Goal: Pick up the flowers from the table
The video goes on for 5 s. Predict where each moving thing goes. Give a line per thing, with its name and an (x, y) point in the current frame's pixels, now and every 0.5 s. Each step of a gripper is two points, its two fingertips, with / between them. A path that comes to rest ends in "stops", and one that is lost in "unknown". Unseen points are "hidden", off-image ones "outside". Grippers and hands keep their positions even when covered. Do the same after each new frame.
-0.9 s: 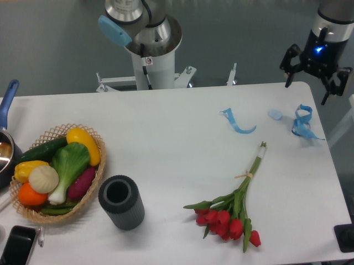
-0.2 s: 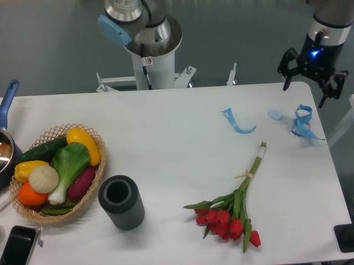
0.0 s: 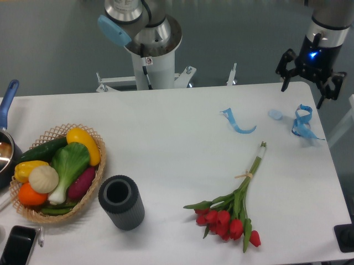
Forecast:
gripper: (318, 106)/(285, 91) (310, 118)/(275, 107) (282, 155)/(250, 143) (274, 178)/(243, 168) (259, 197)/(230, 185) (251, 203)/(223, 191) (254, 204)/(226, 191) (252, 206)/(225, 193) (247, 205)/(230, 196) (243, 203)/(231, 198) (245, 203)/(233, 198)

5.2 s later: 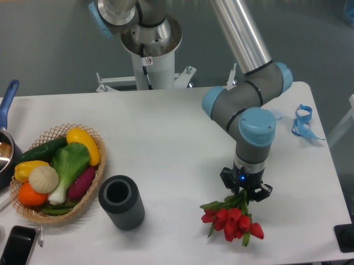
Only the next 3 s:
red tulip bouquet: (238, 205) (258, 187) (268, 173) (275, 155) (283, 141) (281, 137) (278, 139)
gripper: (247, 202)/(235, 197) (269, 188)/(255, 183) (278, 180)/(261, 177) (274, 165)/(255, 163) (285, 151)/(265, 149) (275, 153)/(255, 149) (272, 154)/(253, 150)

